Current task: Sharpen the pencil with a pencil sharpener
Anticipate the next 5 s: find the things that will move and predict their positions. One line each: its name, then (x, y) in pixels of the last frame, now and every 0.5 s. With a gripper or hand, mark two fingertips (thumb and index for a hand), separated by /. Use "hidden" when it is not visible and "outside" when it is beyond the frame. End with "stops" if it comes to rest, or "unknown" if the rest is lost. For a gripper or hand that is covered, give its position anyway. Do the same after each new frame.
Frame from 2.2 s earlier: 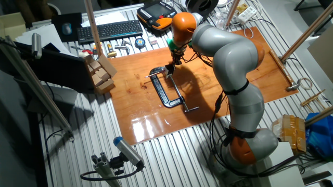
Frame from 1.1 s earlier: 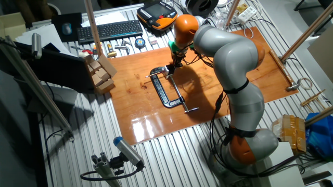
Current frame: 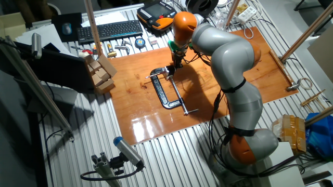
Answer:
gripper: (174, 68)/(175, 69) (175, 69)/(175, 70) (174, 69)/(175, 70) (174, 67)/(176, 72) (175, 63)/(180, 71) (178, 63)/(183, 68) (180, 63)/(182, 65) (182, 62)/(182, 62) stops

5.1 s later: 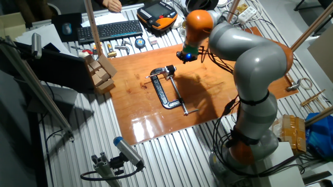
human hand: (120, 5)/(122, 10) (121, 5)/(122, 11) (121, 6)/(122, 11) (121, 6)/(121, 12) (121, 10)/(121, 15) (126, 16)/(126, 22) (132, 18)/(132, 25) stops
gripper: (183, 63)/(183, 63) (184, 63)/(184, 63) (187, 63)/(187, 63) (189, 62)/(189, 62) (190, 62)/(190, 62) (189, 63)/(189, 63) stops

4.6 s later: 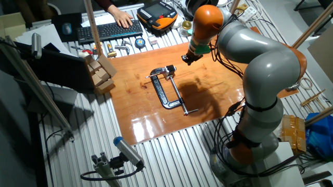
human hand: (132, 18)/(132, 25) (132, 18)/(132, 25) (132, 18)/(132, 25) (129, 17)/(130, 24) (124, 13)/(123, 20) (118, 9)/(117, 16) (115, 8)/(115, 14) (114, 4)/(116, 9) (119, 2)/(122, 7) (107, 10)/(107, 13) (89, 20)/(86, 22)

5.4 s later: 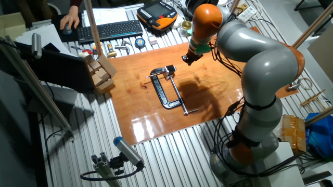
human hand: (75, 28)/(69, 30) (73, 28)/(67, 30) (72, 28)/(66, 30) (71, 29)/(67, 30) (72, 28)/(67, 30) (72, 28)/(67, 30) (73, 28)/(67, 29) (93, 22)/(89, 25) (120, 18)/(120, 25) (129, 18)/(129, 25) (131, 17)/(132, 25)

